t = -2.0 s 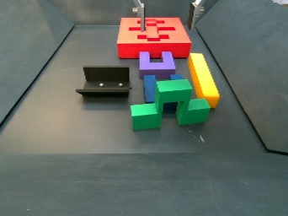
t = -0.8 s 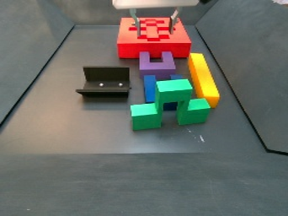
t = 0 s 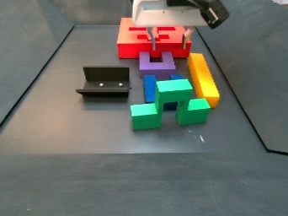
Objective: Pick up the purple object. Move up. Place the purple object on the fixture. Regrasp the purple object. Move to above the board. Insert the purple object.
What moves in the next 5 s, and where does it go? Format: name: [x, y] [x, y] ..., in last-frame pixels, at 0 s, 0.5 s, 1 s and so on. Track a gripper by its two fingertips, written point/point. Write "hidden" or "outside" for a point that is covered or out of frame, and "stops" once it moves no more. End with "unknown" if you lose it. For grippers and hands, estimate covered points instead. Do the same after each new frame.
purple U-shaped block: [157, 65] [157, 65] [158, 65] [164, 66] [163, 67] [163, 66] [163, 63] [164, 50] [162, 32] [153, 18] [142, 20]
gripper: [153, 48]/[180, 48] [157, 57]/[183, 56] [159, 60]/[184, 59] [166, 59]/[177, 59] [165, 60]/[177, 60] [165, 60]/[177, 59] [165, 56]/[177, 56] [167, 42]/[179, 42] [163, 25]/[176, 24] [157, 11]/[170, 11] outside

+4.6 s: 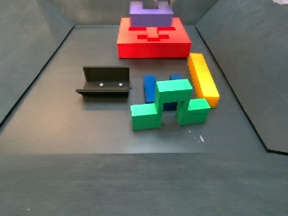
purple U-shaped block: [151, 15] [139, 21] [127, 27] [115, 32] [112, 48] [109, 63] [108, 63] [106, 62] [105, 62] stops
green arch-shaped block: [171, 105] [171, 105] [171, 105] [171, 105] [171, 105] [171, 105] [171, 106] [172, 108] [173, 109] stops
gripper: [153, 9]/[167, 9] outside outside [124, 20]/[139, 21] [120, 33]/[135, 35] [118, 50]/[132, 52] [118, 48]/[132, 51] [115, 52]/[129, 54] [113, 47]/[128, 49] [113, 44]/[127, 46] [113, 44]/[128, 46]

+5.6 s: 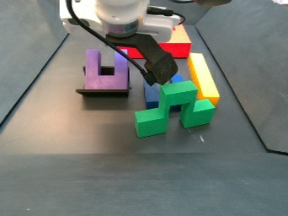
gripper: [106, 42]/[134, 45] [103, 42]/[136, 45] [103, 42]/[136, 45] [103, 38]/[137, 38] [104, 39]/[138, 36] [104, 40]/[138, 35] [106, 38]/[141, 34] [106, 34]/[141, 31] [108, 38]/[142, 36] [107, 49]/[140, 49] [107, 55]/[139, 55]

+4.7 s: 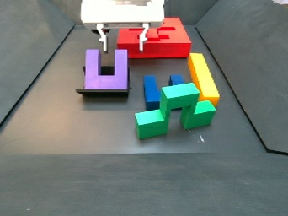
purple U-shaped block: [106, 72] [106, 72] [108, 71] [107, 72] [105, 71] [100, 48] [95, 24] hidden hidden hidden hidden
gripper: [106, 52]/[139, 51] [107, 58]/[139, 58] [115, 57]/[129, 57] [114, 58]/[129, 58] [113, 58]/[127, 58] [111, 46]/[126, 46] outside outside outside outside outside

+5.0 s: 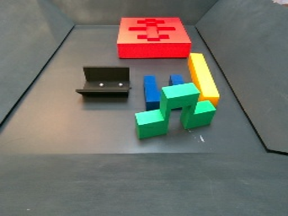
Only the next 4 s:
purple U-shaped block: hidden [144, 1] [144, 3] [146, 5] [149, 8] [151, 10] [151, 12] [150, 17] [151, 20]
gripper: outside outside outside outside outside outside outside [154, 3]/[164, 3] [154, 9]/[164, 9]

